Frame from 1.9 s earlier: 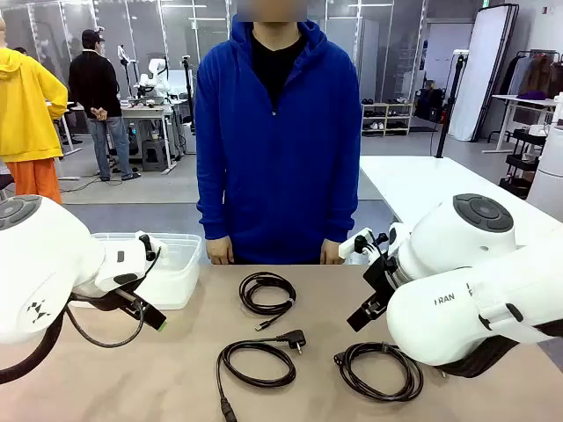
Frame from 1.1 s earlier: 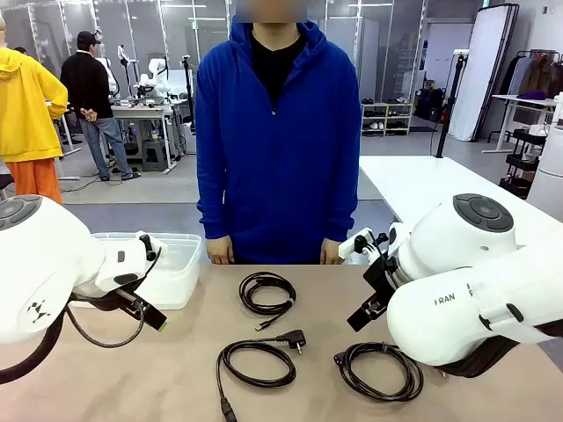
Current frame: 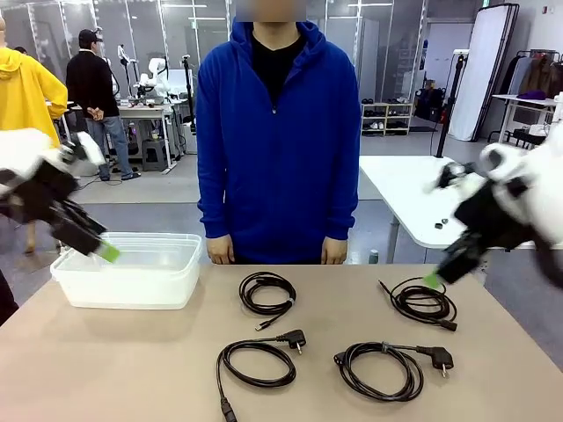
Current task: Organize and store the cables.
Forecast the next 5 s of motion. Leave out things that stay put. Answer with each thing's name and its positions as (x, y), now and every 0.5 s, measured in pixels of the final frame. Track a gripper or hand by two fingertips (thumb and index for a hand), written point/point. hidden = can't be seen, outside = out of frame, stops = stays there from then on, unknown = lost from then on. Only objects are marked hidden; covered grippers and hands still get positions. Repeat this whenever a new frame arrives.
black power cord with plug: (259, 367) (259, 367) (259, 367) (259, 367) (257, 362) (251, 334) (245, 305) (243, 272) (247, 232) (251, 191) (250, 171)
hand on the left: (232, 260)/(226, 266) (238, 259)/(233, 265) (250, 259)/(245, 264) (263, 256)/(259, 264) (265, 271)/(262, 283) (261, 265)/(257, 276) (257, 259)/(252, 270) (253, 243)/(249, 254) (249, 212)/(251, 223) (245, 180)/(252, 193) (239, 166)/(247, 178)
hand on the right: (323, 261)/(329, 267) (329, 261)/(335, 267) (340, 262)/(346, 268) (348, 262)/(354, 269) (344, 261)/(350, 267) (342, 258)/(346, 264) (340, 256)/(343, 261) (330, 242)/(330, 248) (310, 211)/(304, 219) (289, 180)/(277, 190) (273, 166)/(258, 176)
robot's left gripper: (116, 258)/(104, 234) (21, 237)/(22, 212) outside stops
robot's right gripper: (447, 256)/(427, 282) (561, 235)/(553, 265) outside outside outside outside outside outside outside (516, 271)/(528, 309) (440, 286)/(449, 321)

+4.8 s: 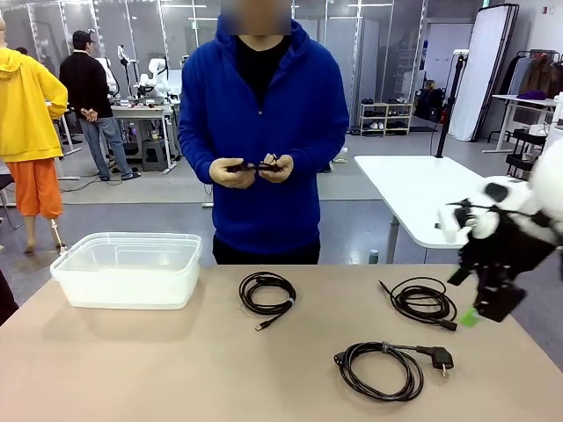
black power cord with plug: (253, 167) (245, 178) (264, 178) (302, 171) (355, 173) (406, 173) hidden hidden (406, 175) (389, 191) (326, 198)
hand on the left: (243, 161)/(252, 174) (234, 173)/(239, 184) (253, 175)/(256, 186) (291, 169)/(293, 181) (348, 169)/(354, 176) (406, 171)/(413, 170) outside outside outside (384, 183)/(384, 192) (321, 189)/(320, 197)
hand on the right: (277, 162)/(261, 172) (266, 171)/(254, 182) (281, 170)/(270, 180) (314, 162)/(303, 170) (359, 161)/(357, 168) (402, 161)/(413, 168) outside outside outside (380, 177)/(385, 187) (324, 185)/(320, 201)
robot's right gripper: (455, 285)/(466, 321) (440, 284)/(450, 318) (415, 283)/(425, 317) (399, 301)/(407, 337) (397, 311)/(404, 347) (397, 317)/(405, 353) (397, 315)/(403, 351) (390, 303)/(393, 335) (393, 310)/(392, 341) (393, 318)/(383, 346) (392, 319)/(381, 347)

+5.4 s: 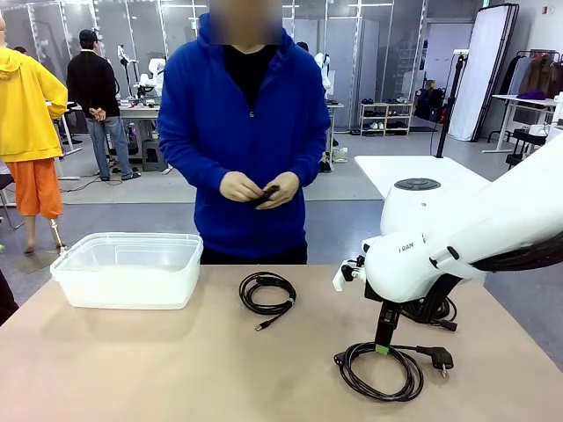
black power cord with plug: (265, 195) (243, 189) (250, 182) (267, 179) (277, 181) (276, 186) (270, 190) (268, 193) hidden hidden (275, 174)
black power cord with plug: (388, 371) (388, 371) (388, 371) (387, 368) (389, 356) (385, 342) (342, 346) (274, 357) (242, 371) (245, 378) (247, 385)
small gray cable tie: hidden (238, 178) (230, 174) (251, 180) (268, 187) (267, 186) (264, 182) hidden hidden hidden (267, 150)
hand on the left: (261, 192)/(259, 197) (244, 178)/(242, 184) (231, 164)/(232, 171) (251, 171)/(252, 177) (268, 178)/(270, 185) (265, 179)/(268, 188) (259, 180)/(263, 188) (256, 180)/(261, 186) outside outside (264, 154)/(262, 148)
hand on the right: (266, 187)/(258, 207) (250, 181)/(236, 201) (259, 175)/(240, 193) (276, 173)/(262, 188) (285, 176)/(277, 188) (286, 180)/(278, 193) (285, 182)/(277, 195) outside outside outside (270, 145)/(269, 153)
robot's right gripper: (391, 321)/(381, 349) (384, 337)/(376, 362) (384, 339)/(378, 356) (382, 347)/(380, 352) (384, 330)/(382, 335) (388, 308)/(387, 314) (347, 308)/(346, 314) (269, 323)/(266, 329) (244, 339)/(242, 345) (246, 352)/(244, 358) (250, 351)/(245, 365)

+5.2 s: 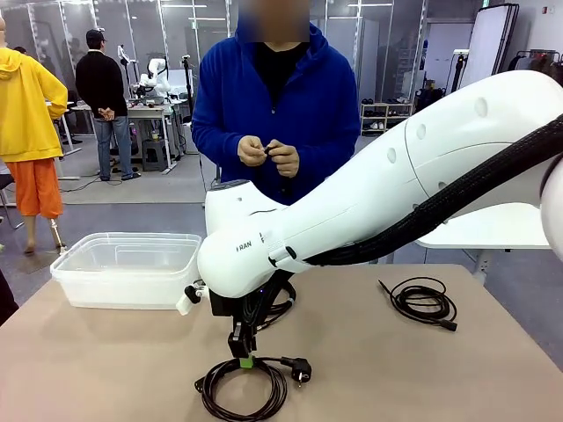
small gray cable tie: (267, 150) (274, 144) (278, 142) (271, 143) (268, 145) (268, 148) (267, 148) (272, 154) (274, 159) stops
hand on the left: (264, 154)/(262, 148) (272, 142)/(280, 155) (274, 144)/(281, 152) (269, 144)/(276, 150) (267, 146)/(273, 151) (268, 149)/(272, 156) (268, 152)/(272, 159) (271, 153)/(273, 160) (272, 153)/(273, 161) stops
hand on the right: (270, 145)/(269, 153) (279, 138)/(277, 145) (282, 139)/(280, 145) (279, 144)/(275, 143) (278, 148)/(272, 144) (277, 152)/(271, 148) (276, 156)/(271, 152) (278, 158)/(273, 154) (279, 157)/(273, 158) (279, 154)/(273, 161) (282, 152)/(275, 160)
robot's left gripper: outside outside outside outside (33, 256)/(36, 224) (127, 275)/(132, 239) (178, 316)/(182, 278) (201, 317)/(202, 283) (224, 344)/(224, 309) (238, 361)/(239, 324) (244, 369)/(250, 331)
robot's right gripper: (252, 346)/(244, 367) (256, 338)/(246, 367) (265, 323)/(258, 356) (320, 302)/(319, 337) (388, 284)/(391, 319) (465, 262)/(467, 291) (529, 289)/(541, 324) outside stops

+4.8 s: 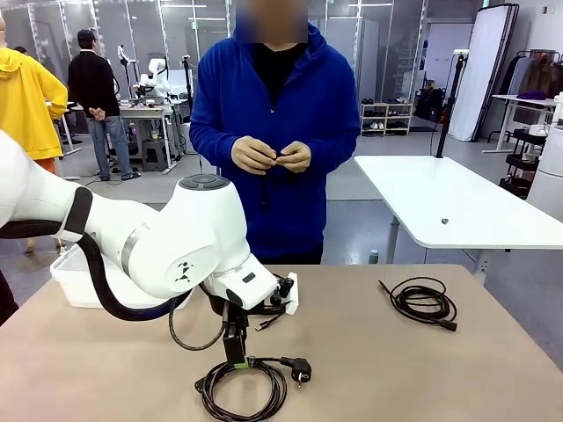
black power cord with plug: (277, 180) (276, 180) (275, 180) (275, 177) (265, 176) (254, 185) (260, 201) (290, 224) (326, 248) (357, 273) (367, 299)
black power cord with plug: (248, 388) (248, 388) (248, 388) (248, 388) (248, 388) (248, 388) (248, 388) (248, 370) (249, 346) (244, 321) (218, 293)
small gray cable tie: (275, 158) (274, 159) (274, 159) (276, 158) (267, 162) (259, 171) hidden hidden hidden (353, 285) (343, 314)
hand on the left: (275, 156)/(274, 163) (273, 157)/(272, 164) (271, 158)/(269, 165) (275, 155)/(274, 163) (265, 161)/(265, 170) (251, 179)/(254, 190) (251, 193)/(256, 201) (247, 212)/(251, 220) (242, 232)/(243, 241) (238, 247)/(237, 256) (239, 241)/(237, 248)
hand on the right: (282, 152)/(275, 160) (282, 153)/(275, 160) (282, 154)/(274, 160) (281, 155)/(273, 164) (270, 158)/(266, 168) (263, 171)/(260, 179) (261, 193)/(267, 203) (293, 215)/(300, 226) (333, 238)/(340, 248) (367, 263)/(373, 272) (376, 294)/(384, 304)
robot's left gripper: (242, 364)/(245, 327) (244, 374)/(253, 336) (247, 376)/(257, 339) (248, 376)/(258, 341) (247, 372)/(252, 352) (250, 368)/(253, 356) (249, 368)/(250, 362) (255, 351)/(256, 346) (255, 308)/(257, 303) (254, 302)/(256, 297) (242, 288)/(244, 284)

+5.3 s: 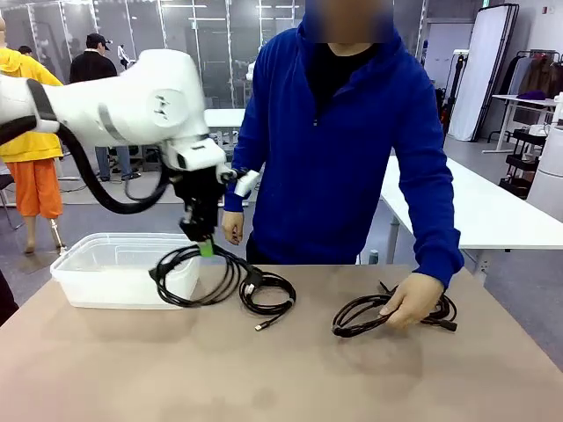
black power cord with plug: (373, 316) (375, 332) (377, 348) (378, 364) stops
black power cord with plug: (203, 276) (176, 261) (148, 246) (121, 230) (119, 240) (119, 254) (120, 268) (122, 274) stops
thin black coiled cable: (422, 302) (422, 302) (422, 302) (422, 302) (422, 302) (422, 302) (422, 302) (413, 292) (380, 260) (332, 217) (284, 173)
small gray cable tie: (338, 331) (337, 342) (336, 353) (335, 365) stops
hand on the left: (240, 236)/(237, 244) (238, 244)/(235, 251) (237, 251)/(233, 259) (235, 258)/(230, 266) (232, 262)/(227, 269) (236, 259)/(232, 266) (255, 235)/(251, 242) (263, 230)/(259, 237) (266, 215)/(264, 230) (269, 189)/(268, 216) (271, 163)/(272, 201)
hand on the right: (382, 312)/(390, 324) (372, 288)/(378, 297) (362, 263)/(366, 271) (352, 239)/(354, 245) (352, 235)/(355, 243) (361, 235)/(367, 244) (378, 278)/(405, 283) (378, 280)/(401, 287) (357, 247)/(369, 258) (323, 200)/(326, 216) (290, 153)/(284, 174)
robot's left gripper: (207, 254)/(210, 251) (165, 233)/(168, 230) (126, 222)/(128, 218) (118, 211)/(118, 207) (111, 216)/(111, 212) (118, 236)/(118, 233) (116, 254)/(117, 245) (113, 256)/(115, 240) (112, 248)/(114, 229) stops

